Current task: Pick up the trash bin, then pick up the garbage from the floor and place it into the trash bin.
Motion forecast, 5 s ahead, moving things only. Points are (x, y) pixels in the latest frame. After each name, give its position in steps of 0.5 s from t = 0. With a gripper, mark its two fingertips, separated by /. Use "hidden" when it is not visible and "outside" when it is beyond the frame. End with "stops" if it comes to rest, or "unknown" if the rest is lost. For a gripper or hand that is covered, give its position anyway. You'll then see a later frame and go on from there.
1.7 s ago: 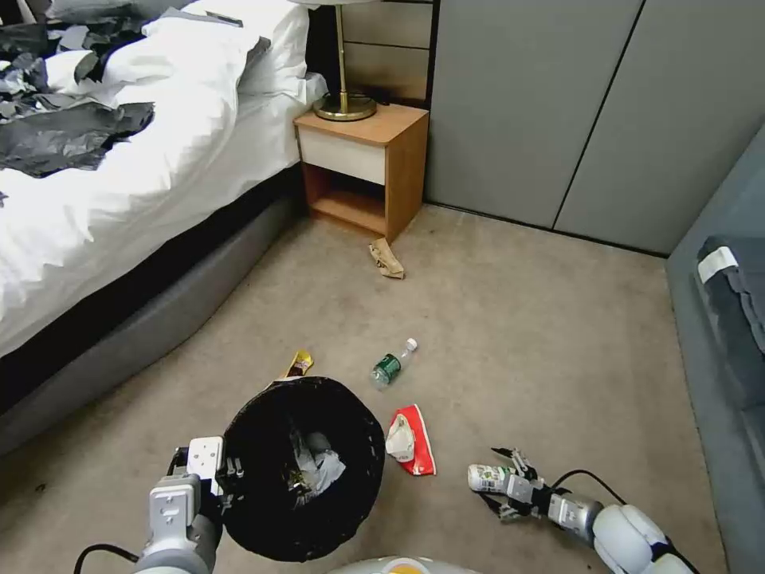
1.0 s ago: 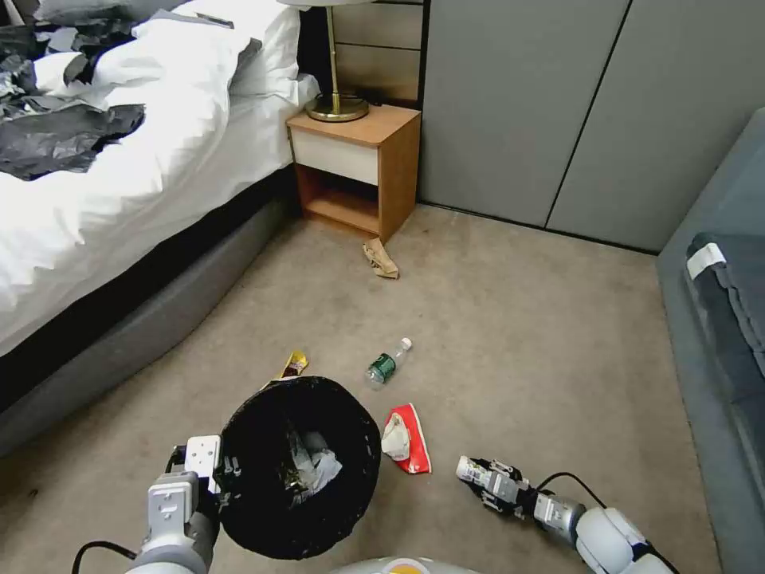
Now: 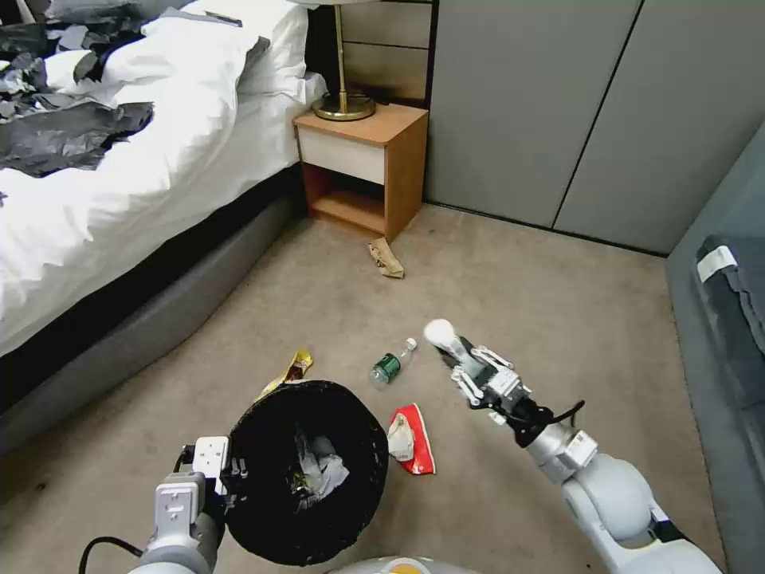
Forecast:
black-lined trash bin: (307, 472) (311, 476) (315, 480) (318, 483) (319, 483) (317, 483) (312, 481) (305, 472) (305, 466) (306, 470) (305, 473)
small white bottle: (449, 344) (403, 380) (357, 415) (318, 449) (307, 471) (302, 481) (300, 483) (291, 471) (293, 466) (293, 470) (291, 473)
robot's left gripper: (237, 443)/(237, 443) (249, 448)/(249, 448) (251, 449)/(251, 449) (252, 450)/(252, 450) (253, 449)/(254, 449) (251, 449)/(252, 449) (248, 450)/(248, 450) (238, 442)/(238, 442) (238, 439)/(238, 439) (239, 442)/(239, 442) (238, 446)/(238, 446)
robot's right gripper: (443, 334)/(435, 342) (346, 386)/(338, 398) (307, 419)/(300, 430) (319, 418)/(293, 460) (337, 414)/(298, 480) (347, 387)/(303, 455) (417, 314)/(354, 361) (492, 335)/(423, 355) (492, 350)/(428, 365) (472, 334)/(418, 350) (440, 372)/(400, 387)

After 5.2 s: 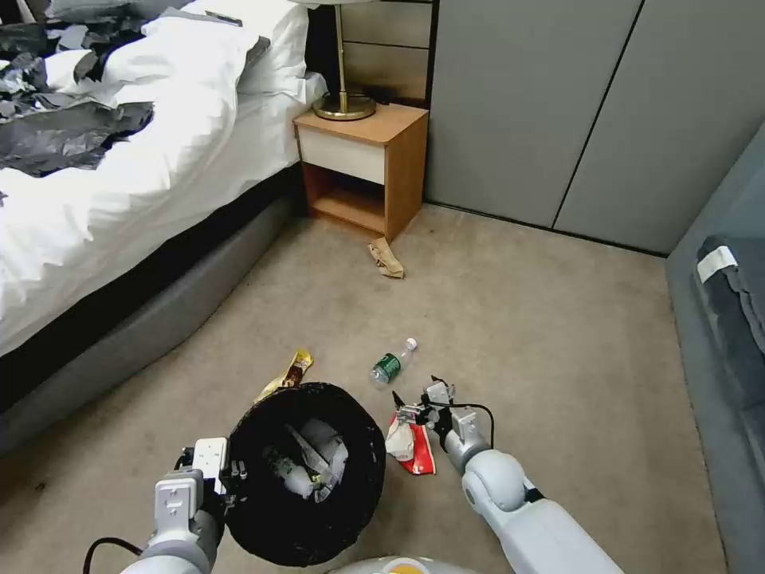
black-lined trash bin: (305, 474) (305, 476) (305, 475) (305, 474) (305, 472) (305, 471) (309, 472) (311, 473) (314, 471) (317, 464) (325, 472)
small white bottle: (290, 475) (290, 477) (290, 476) (290, 475) (290, 474) (290, 471) (295, 472) (299, 475) (302, 473) stops
crushed red and white paper cup: (411, 440) (411, 440) (414, 438) (416, 437) (418, 435) (423, 365) (377, 338) (328, 412) (321, 419) (339, 417) (336, 432)
robot's right gripper: (429, 379)/(392, 395) (422, 407)/(388, 425) (419, 421)/(395, 434) (408, 425)/(402, 428) (410, 419)/(410, 419) (416, 352)/(416, 352) (362, 334)/(361, 334) (311, 410)/(311, 411) (308, 412)/(297, 425) (352, 415)/(319, 455) (365, 434)/(327, 487)

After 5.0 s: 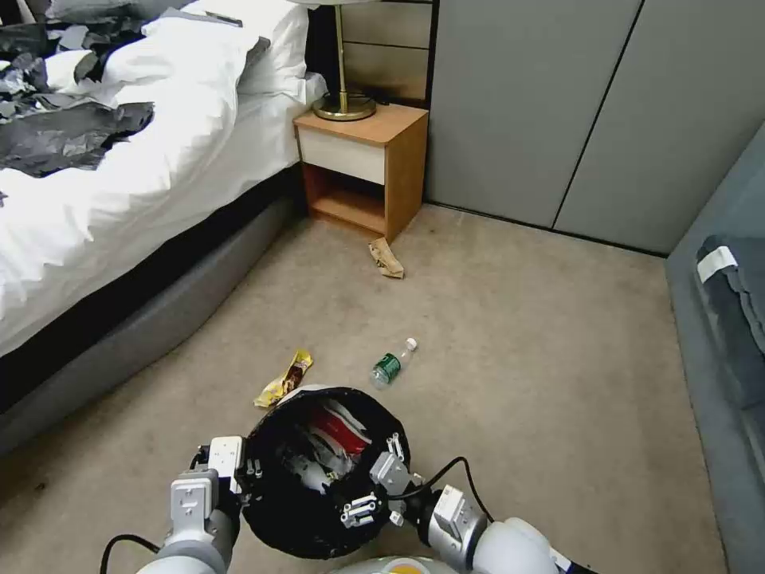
black-lined trash bin: (325, 472) (314, 480) (311, 475) (302, 463) (300, 458) (300, 458) (300, 456) (299, 456) (296, 459) (293, 465) (291, 470)
small white bottle: (307, 471) (302, 484) (301, 481) (294, 468) (293, 463) (293, 462) (293, 460) (291, 460) (287, 464) (284, 470) (281, 476)
crushed red and white paper cup: (336, 432) (326, 438) (318, 439) (314, 422) (313, 417) (313, 417) (313, 415) (312, 415) (310, 418) (306, 423) (303, 428)
clear water bottle with green label: (393, 364) (393, 364) (393, 364) (393, 364) (393, 364) (392, 373) (391, 401) (393, 406) stops
robot's left gripper: (251, 444)/(251, 444) (244, 446)/(244, 446) (241, 446)/(242, 446) (233, 438)/(233, 438) (230, 433)/(230, 433) (229, 432)/(230, 432) (229, 431)/(229, 431) (228, 432)/(229, 432) (224, 435)/(225, 435) (220, 443)/(220, 443) (218, 448)/(218, 448)
robot's right gripper: (365, 434)/(327, 487) (352, 397)/(309, 457) (365, 346)/(314, 396) (469, 322)/(407, 342) (466, 365)/(407, 383) (463, 360)/(405, 378) (461, 357)/(402, 376) (457, 348)/(398, 368) (443, 339)/(392, 345) (423, 371)/(381, 371) (414, 400)/(375, 399)

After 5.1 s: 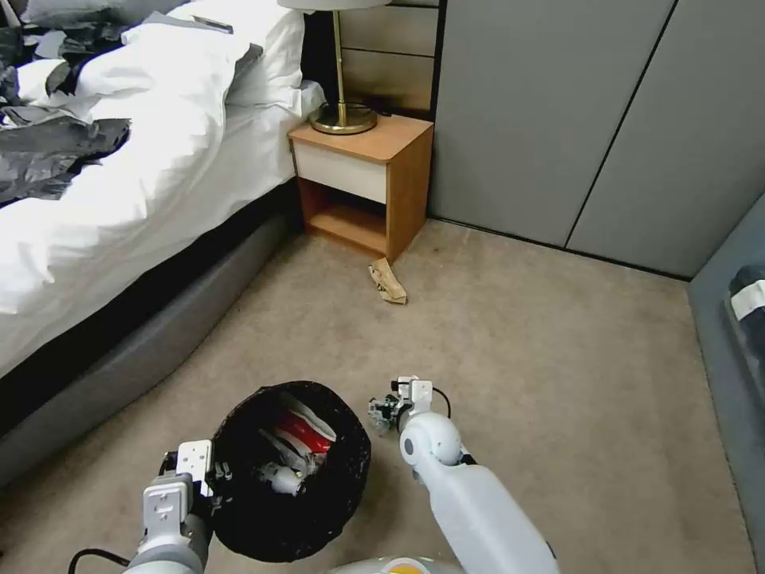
small white bottle: (281, 477) (281, 479) (281, 481) (282, 481) (284, 480) (286, 479) (288, 476) (290, 474) (293, 475) stops
clear water bottle with green label: (393, 408) (396, 405) (398, 403) (388, 399) (360, 393) (333, 387) (317, 412) (308, 438) (306, 452) (307, 458) (306, 459)
robot's right gripper: (411, 404)/(372, 402) (408, 414)/(370, 411) (405, 409)/(385, 407) (402, 404)/(395, 404) (399, 333)/(391, 333) (330, 349)/(320, 358) (317, 431)/(308, 443) (324, 434)/(304, 460) (338, 423)/(296, 479) (342, 419)/(299, 474) (378, 321)/(320, 367)

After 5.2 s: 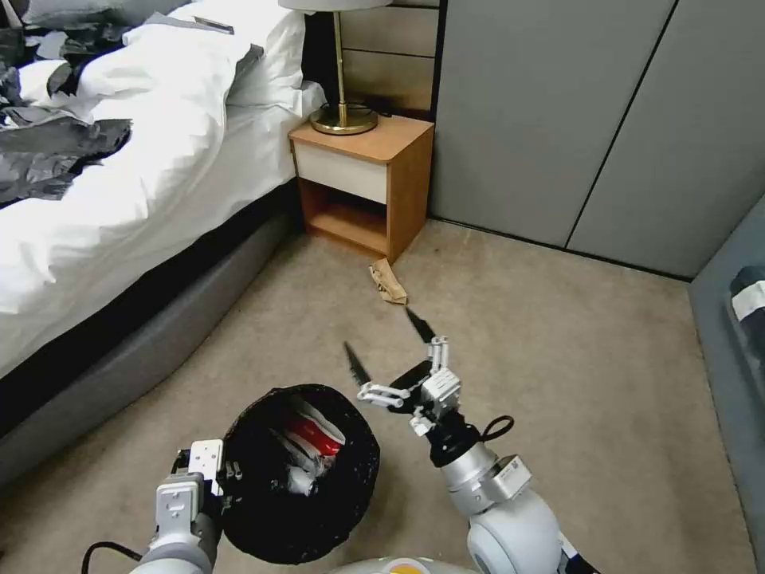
yellow snack wrapper: hidden hidden hidden hidden (393, 401) (424, 401) (431, 406) (433, 417) (434, 428) stops
robot's right gripper: (408, 312)/(350, 345) (442, 329)/(386, 349) (447, 332)/(392, 350) (445, 331)/(389, 349) (442, 331)/(386, 350) (443, 329)/(387, 348) (445, 329)/(390, 347) (448, 330)/(393, 348) (448, 328)/(392, 347) (455, 337)/(407, 370) (444, 393)/(425, 442)

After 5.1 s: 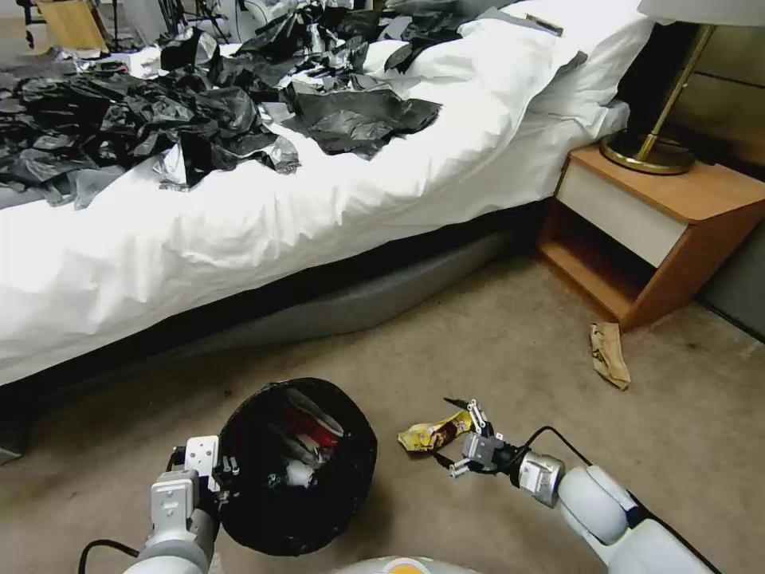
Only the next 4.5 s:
crushed red and white paper cup: (311, 422) (309, 425) (308, 427) (308, 429) (308, 430) (310, 429) (314, 431) (319, 429) stops
yellow snack wrapper: (435, 433) (435, 433) (435, 432) (436, 431) (436, 431) (440, 425) (428, 338) (356, 335) (317, 420) (317, 421)
robot's right gripper: (444, 400)/(428, 449) (437, 405)/(426, 452) (427, 415)/(416, 460) (421, 435)/(413, 468) (424, 442)/(422, 449) (427, 437)/(427, 437) (409, 345)/(409, 345) (339, 338)/(339, 339) (290, 435)/(290, 435) (291, 438)/(289, 440)

